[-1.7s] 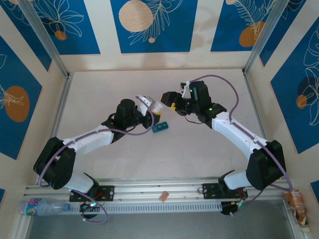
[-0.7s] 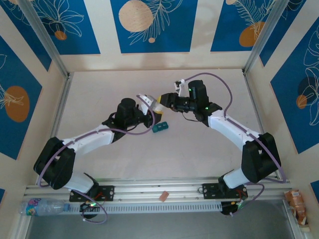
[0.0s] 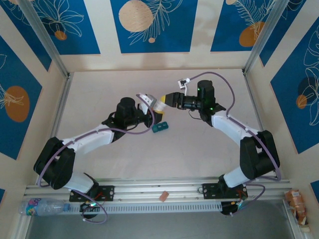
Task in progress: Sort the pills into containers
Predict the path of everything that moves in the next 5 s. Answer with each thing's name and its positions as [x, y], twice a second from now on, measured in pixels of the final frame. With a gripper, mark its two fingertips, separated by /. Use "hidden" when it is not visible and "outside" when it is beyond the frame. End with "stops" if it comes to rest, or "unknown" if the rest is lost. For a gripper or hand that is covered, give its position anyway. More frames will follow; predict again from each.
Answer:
robot's right gripper: [164, 93]/[169, 95] [169, 93]/[176, 99] [167, 93]/[174, 99] [164, 95]/[170, 99] [164, 94]/[168, 95] [169, 91]/[176, 95] [168, 92]/[176, 98] [161, 95]/[169, 100] [163, 95]/[167, 98] [165, 93]/[168, 94] [169, 91]/[175, 95]

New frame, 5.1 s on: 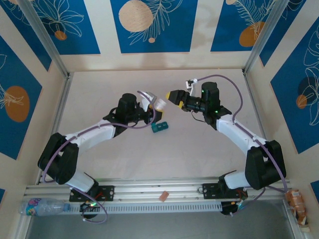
white pill bottle: [159, 107] [158, 107] [158, 107] [158, 107] [157, 108] [155, 110] [153, 112] [152, 112] [152, 111] [150, 111] [147, 110]
white bottle cap: [162, 102] [162, 103] hidden hidden hidden hidden hidden hidden [188, 127] stops
robot's left gripper: [158, 106]/[163, 110] [158, 106]/[163, 110] [158, 106]/[163, 110] [161, 104]/[165, 108] [157, 107]/[162, 111] [154, 109]/[159, 112] [153, 110]/[158, 114] [153, 111]/[158, 114] [152, 110]/[157, 114] [150, 109]/[155, 113] [147, 109]/[152, 113]
robot's right gripper: [170, 90]/[176, 95] [164, 90]/[171, 96] [164, 93]/[167, 96] [171, 91]/[174, 92] [186, 102]/[191, 104] [194, 115]/[199, 118] [192, 118]/[198, 121] [188, 115]/[201, 121] [191, 101]/[208, 107] [190, 97]/[207, 103] [176, 103]/[186, 107]

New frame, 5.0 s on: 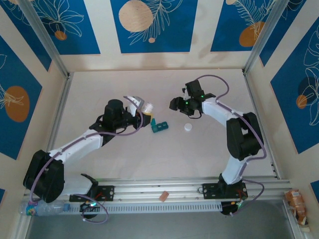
white pill bottle: [147, 110] [145, 113] [144, 116] [144, 116] [143, 117] [143, 121] [142, 126] [142, 128] [144, 128] stops
robot's left gripper: [147, 109]/[152, 113] [144, 115]/[149, 118] [143, 115]/[149, 119] [143, 116]/[149, 119] [143, 116]/[149, 119] [142, 121]/[148, 124] [142, 128]/[147, 131] [143, 130]/[149, 133] stops
robot's right gripper: [176, 103]/[185, 107] [166, 109]/[172, 111] [164, 115]/[168, 116] [164, 120]/[168, 122] [160, 122]/[168, 124] [163, 116]/[175, 117] [163, 120]/[175, 120] [163, 123]/[176, 122] [164, 126]/[177, 125] stops

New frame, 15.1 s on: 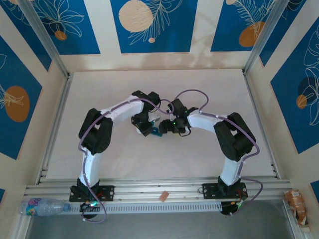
robot's right gripper: [165, 127]/[177, 126] [165, 127]/[177, 126] [165, 127]/[177, 126] [165, 127]/[177, 126] [166, 127]/[177, 127] [174, 124]/[179, 125] [169, 123]/[172, 124] [166, 121]/[169, 122] [162, 125]/[165, 126] [164, 121]/[174, 124] [162, 129]/[173, 130]

